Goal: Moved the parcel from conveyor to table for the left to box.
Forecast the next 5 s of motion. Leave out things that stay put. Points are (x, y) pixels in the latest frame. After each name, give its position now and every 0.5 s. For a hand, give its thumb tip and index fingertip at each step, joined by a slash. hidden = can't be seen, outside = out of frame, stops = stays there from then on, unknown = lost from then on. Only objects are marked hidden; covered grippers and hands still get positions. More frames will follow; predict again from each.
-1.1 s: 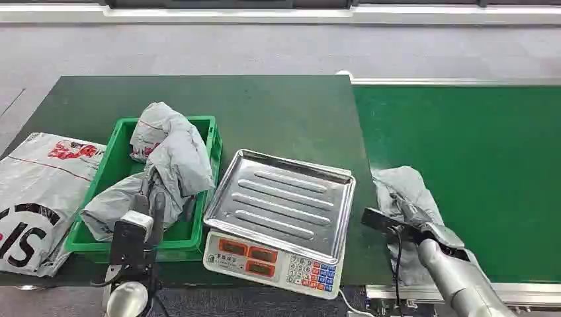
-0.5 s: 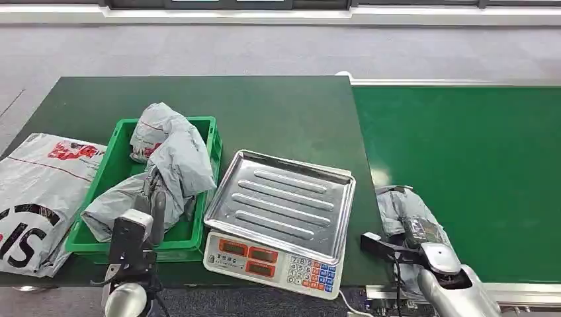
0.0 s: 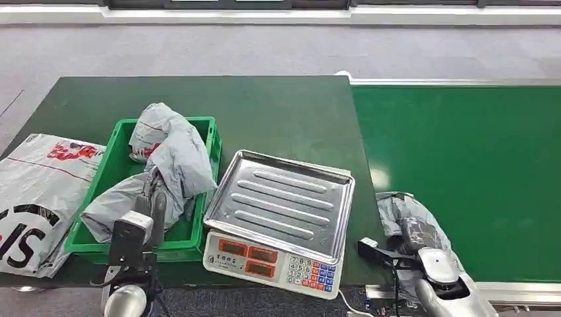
grey plastic parcel with red print: (418, 243) (432, 200) (446, 157) (392, 139) (294, 138) (269, 148) (269, 162) (272, 177) (273, 186) (275, 186) (283, 186)
left robot hand: (161, 193)/(147, 173) (153, 198)/(144, 170) (144, 204)/(141, 168) (123, 201)/(101, 160) (95, 192)/(36, 148) (83, 187)/(23, 143) (96, 186)/(39, 144) (113, 185)/(59, 146) (185, 189)/(160, 139) (254, 193)/(262, 143) (272, 197)/(283, 161)
right robot hand: (394, 238)/(403, 219) (414, 210)/(426, 187) (435, 183)/(449, 155) (389, 165)/(403, 137) (300, 155)/(310, 129) (275, 157)/(284, 133) (276, 162)/(300, 121) (279, 167)/(322, 103) (291, 178)/(354, 97) (300, 187)/(370, 102) (300, 184)/(368, 95)

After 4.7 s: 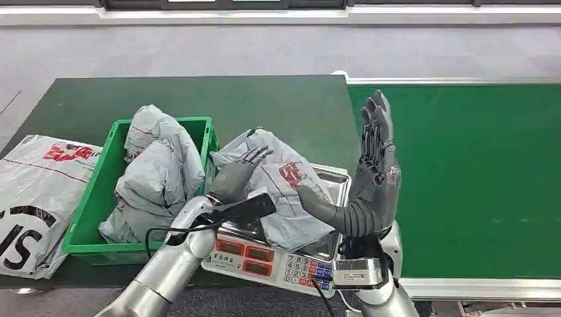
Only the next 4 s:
grey plastic parcel with red print: (276, 186) (288, 186) (277, 179) (248, 141) (207, 84) (181, 97) (170, 114) (162, 126) (162, 122)
left robot hand: (259, 192)/(271, 151) (280, 200)/(292, 168) (271, 185)/(276, 162) (246, 154)/(252, 123) (210, 105)/(222, 79) (196, 110)/(200, 89) (184, 125)/(185, 102) (170, 133)/(164, 105) (151, 120)/(124, 79)
right robot hand: (300, 188)/(368, 102) (300, 181)/(368, 89) (297, 179)/(368, 87) (297, 180)/(366, 88) (302, 179)/(373, 90) (295, 176)/(363, 89) (294, 182)/(363, 95) (295, 188)/(364, 102) (301, 196)/(371, 113)

